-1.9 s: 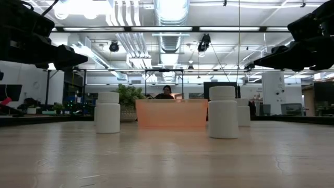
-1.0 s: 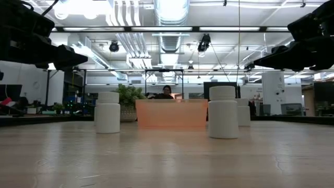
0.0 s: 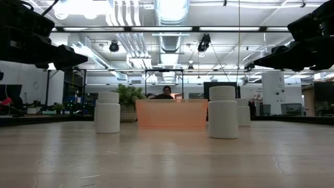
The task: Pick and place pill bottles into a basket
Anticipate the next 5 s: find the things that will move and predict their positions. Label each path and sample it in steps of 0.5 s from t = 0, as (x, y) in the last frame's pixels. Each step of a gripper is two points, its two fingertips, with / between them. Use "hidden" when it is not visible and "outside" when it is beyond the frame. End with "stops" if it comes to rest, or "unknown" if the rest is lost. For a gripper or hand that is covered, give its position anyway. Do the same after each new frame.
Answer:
robot's right gripper: (260, 63)/(253, 64) (260, 63)/(253, 64) (259, 50)/(253, 57) (260, 28)/(257, 35) (260, 41)/(254, 45) (252, 61)/(247, 65) (248, 86)/(241, 88) (243, 94)/(236, 96) (241, 97)/(233, 100) stops

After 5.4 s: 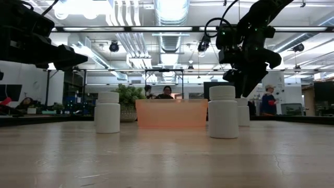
white pill bottle: (242, 112) (242, 112) (238, 104) (232, 93) (220, 82) (205, 77) (199, 87) (194, 97) (194, 101) (196, 105) (197, 109)
robot's right gripper: (243, 97)/(235, 100) (244, 99)/(234, 102) (242, 104)/(235, 106) (239, 96)/(234, 99) (219, 66)/(215, 68) (201, 71)/(197, 74) (193, 79)/(190, 81) (194, 88)/(191, 90) (196, 93)/(193, 95) (196, 97)/(193, 98) (197, 99)/(193, 99)

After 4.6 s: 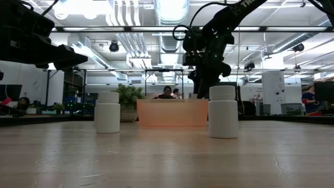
robot's right gripper: (198, 99)/(194, 100) (198, 99)/(194, 100) (199, 99)/(193, 100) (204, 80)/(197, 87) (236, 41)/(223, 62) (284, 18)/(257, 43) outside/(301, 38) outside outside outside outside

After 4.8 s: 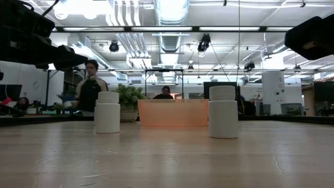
white pill bottle: hidden hidden (314, 75) (235, 60) (209, 68) (197, 77) (197, 85) (196, 101) (196, 111) hidden hidden
robot's right gripper: outside outside (327, 50)/(297, 58) (243, 48)/(231, 52) (213, 60)/(207, 62) (200, 69)/(196, 71) (200, 74)/(196, 76) (196, 97)/(192, 98) (198, 103)/(193, 104) (203, 102)/(196, 104) (203, 74)/(197, 79)

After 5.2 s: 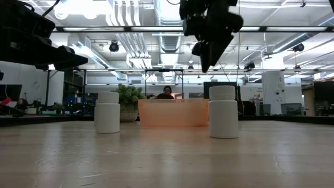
robot's right gripper: (211, 66)/(204, 72) (243, 37)/(221, 50) (260, 24)/(231, 39) (235, 28)/(211, 40) (222, 30)/(203, 42) (216, 26)/(197, 39) (227, 60)/(205, 70) (231, 70)/(207, 81) (233, 86)/(209, 94) (235, 93)/(211, 100) (236, 99)/(212, 105)

